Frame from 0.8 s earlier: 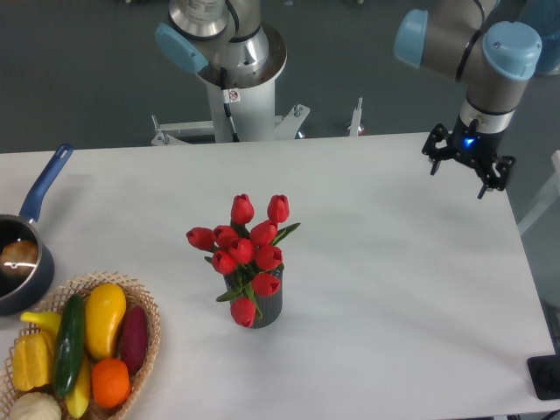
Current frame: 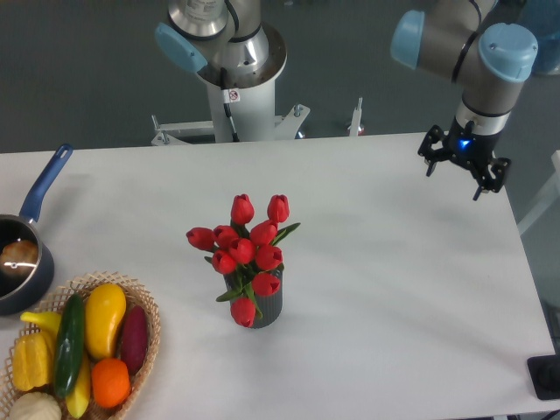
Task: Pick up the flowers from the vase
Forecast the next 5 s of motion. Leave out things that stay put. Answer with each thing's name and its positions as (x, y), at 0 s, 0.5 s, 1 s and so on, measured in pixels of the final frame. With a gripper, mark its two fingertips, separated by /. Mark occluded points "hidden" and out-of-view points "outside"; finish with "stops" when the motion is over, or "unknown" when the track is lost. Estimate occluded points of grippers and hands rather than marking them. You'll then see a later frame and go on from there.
red tulip bouquet: (248, 256) (248, 256) (248, 256) (248, 256) (248, 256) (248, 256) (238, 253) (242, 253) (246, 252) (248, 229) (253, 197)
gripper: (474, 195)/(431, 173) (460, 201)/(417, 179) (427, 205)/(386, 182) (360, 234)/(322, 205) (304, 255)/(267, 220) (280, 263)/(244, 225) (261, 268)/(235, 239) (254, 258)/(251, 254) (260, 256)/(257, 253) (263, 235)/(260, 232) (260, 207)/(256, 204)

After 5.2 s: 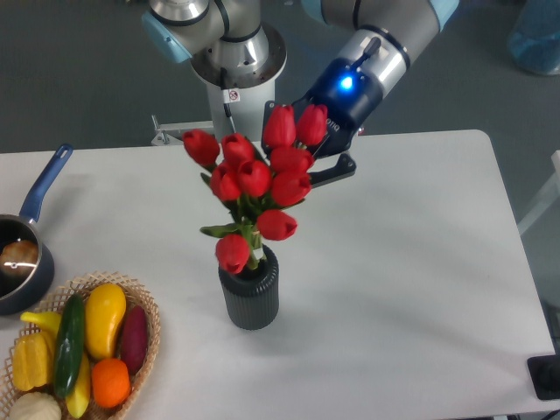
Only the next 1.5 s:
red tulip bouquet: (255, 186) (307, 198) (360, 210) (413, 222)
gripper: (266, 199)/(262, 195) (359, 168)/(354, 165) (404, 191)/(403, 190) (429, 208)/(427, 207)

